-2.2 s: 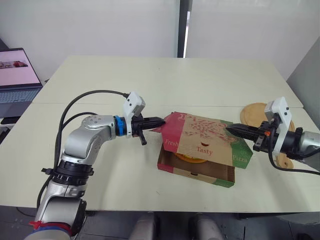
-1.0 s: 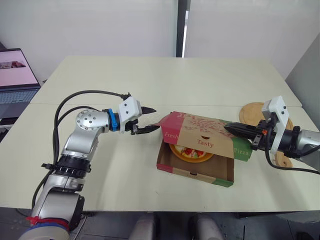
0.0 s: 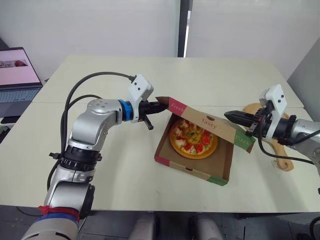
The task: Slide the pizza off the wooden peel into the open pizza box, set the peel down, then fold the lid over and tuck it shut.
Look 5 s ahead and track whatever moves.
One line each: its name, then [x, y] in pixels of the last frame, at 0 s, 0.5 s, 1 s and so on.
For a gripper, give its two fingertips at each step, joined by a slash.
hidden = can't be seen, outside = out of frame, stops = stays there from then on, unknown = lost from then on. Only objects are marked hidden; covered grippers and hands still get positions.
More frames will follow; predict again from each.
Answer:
cardboard pizza box: [199, 140] [199, 135] [199, 134] [199, 131] [200, 127] [199, 122] [195, 126] [192, 127] [186, 136] [185, 132] [190, 126]
toy pizza: [194, 139] [192, 136] [192, 138] [190, 138] [190, 138] [187, 139] [185, 139] [183, 139] [180, 139] stops
left gripper: [168, 106]/[167, 104] [169, 99]/[168, 98] [166, 106]/[165, 104] [167, 106]/[166, 105] [167, 104]/[166, 102] [169, 101]/[168, 99] [165, 107]/[164, 105] [163, 108]/[162, 106] [159, 116]/[158, 115] [160, 113]/[159, 112] [163, 107]/[162, 106]
right gripper: [224, 115]/[226, 113] [225, 103]/[227, 101] [249, 96]/[260, 89] [248, 142]/[261, 134] [242, 120]/[248, 118] [238, 107]/[242, 107] [233, 107]/[236, 106] [228, 108]/[232, 107] [225, 115]/[228, 114] [220, 114]/[223, 112] [218, 116]/[223, 114]

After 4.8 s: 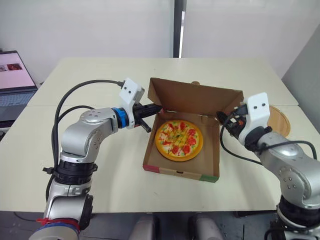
cardboard pizza box: [189, 127] [192, 124] [196, 124] [195, 124] [194, 122] [195, 116] [193, 127] [188, 132] [183, 137] [180, 142] [179, 145]
left gripper: [163, 107]/[162, 106] [163, 107]/[162, 106] [165, 107]/[163, 106] [164, 108]/[163, 106] [164, 107]/[163, 105] [166, 104]/[165, 103] [162, 113]/[161, 111] [157, 115]/[151, 110] [152, 118]/[142, 110] [148, 122]/[137, 113] [144, 128]/[138, 122]
right gripper: [217, 113]/[219, 112] [221, 123]/[230, 119] [221, 120]/[232, 116] [228, 113]/[234, 112] [231, 104]/[234, 104] [226, 95]/[229, 94] [222, 109]/[225, 107] [220, 117]/[223, 116] [219, 125]/[222, 124] [217, 132]/[220, 130] [217, 136]/[220, 135]

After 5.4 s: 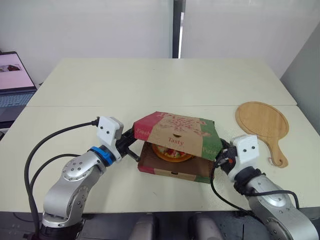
cardboard pizza box: [178, 147] [179, 147] [180, 147] [180, 149] [179, 151] [179, 152] [179, 152] [180, 153] stops
left gripper: [141, 132]/[139, 130] [142, 133]/[140, 130] [142, 134]/[140, 131] [141, 139]/[140, 135] [139, 147]/[140, 140] [130, 154]/[128, 144] [122, 156]/[119, 147] [135, 152]/[134, 151] [142, 152]/[141, 151] [141, 154]/[140, 152] [144, 156]/[143, 154]
right gripper: [216, 140]/[219, 139] [217, 135]/[220, 133] [218, 129]/[220, 128] [215, 132]/[217, 131] [210, 141]/[212, 139] [208, 145]/[210, 143] [208, 144]/[210, 143] [208, 145]/[209, 143] [206, 146]/[208, 144] stops

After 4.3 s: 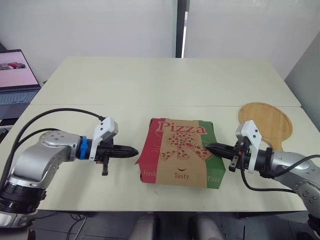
left gripper: [139, 153]/[138, 151] [143, 155]/[142, 153] [144, 156]/[143, 154] [144, 156]/[143, 154] [144, 156]/[143, 154] [145, 158]/[144, 156] [144, 159]/[143, 157] [145, 159]/[144, 157] [139, 145]/[138, 143] [151, 147]/[150, 146] [154, 148]/[153, 147]
right gripper: [205, 146]/[206, 145] [204, 146]/[206, 145] [203, 147]/[204, 145] [202, 148]/[204, 146] [202, 148]/[204, 146] [202, 148]/[203, 147] [201, 150]/[202, 148] [201, 150]/[202, 149] [201, 151]/[202, 149] [201, 151]/[202, 149] [221, 155]/[222, 153]

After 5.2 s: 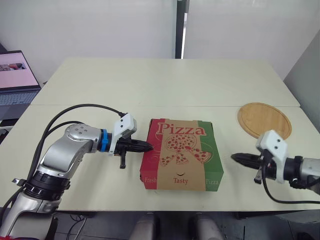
cardboard pizza box: [181, 155] [180, 157] [177, 156] [174, 156] [173, 157] [173, 157] [174, 157] [174, 157] [173, 152] [174, 147] [175, 143]
left gripper: [154, 148]/[153, 146] [154, 148]/[153, 146] [154, 147]/[153, 146] [155, 147]/[154, 145] [155, 146]/[154, 145] [155, 146]/[154, 145] [154, 145]/[153, 143] [154, 145]/[153, 143] [154, 145]/[153, 143] [154, 142]/[153, 141] [154, 140]/[154, 139]
right gripper: [230, 157]/[232, 155] [218, 170]/[220, 169] [215, 169]/[216, 167] [212, 168]/[213, 167] [211, 170]/[213, 169] [214, 174]/[217, 166] [219, 182]/[223, 157] [199, 191]/[202, 159] [195, 180]/[200, 152] [194, 172]/[200, 145] [194, 167]/[200, 140]

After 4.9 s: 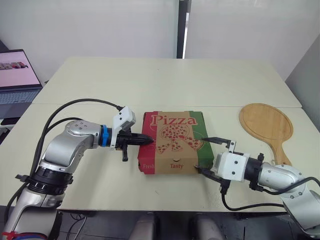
cardboard pizza box: [175, 143] [175, 143] [172, 139] stops
left gripper: [154, 140]/[154, 139] [154, 140]/[154, 138] [155, 139]/[154, 137] [155, 138]/[154, 137] [154, 140]/[153, 138] [154, 141]/[153, 139] [154, 140]/[153, 139] [154, 140]/[153, 139] [154, 140]/[153, 139] [154, 140]/[153, 139] [145, 143]/[144, 141]
right gripper: [194, 166]/[201, 139] [193, 169]/[198, 142] [188, 161]/[194, 136] [186, 153]/[194, 128] [185, 153]/[194, 129] [191, 160]/[200, 135] [207, 152]/[211, 139] [213, 142]/[214, 138] [210, 139]/[211, 136] [207, 136]/[209, 134] [198, 140]/[199, 139]

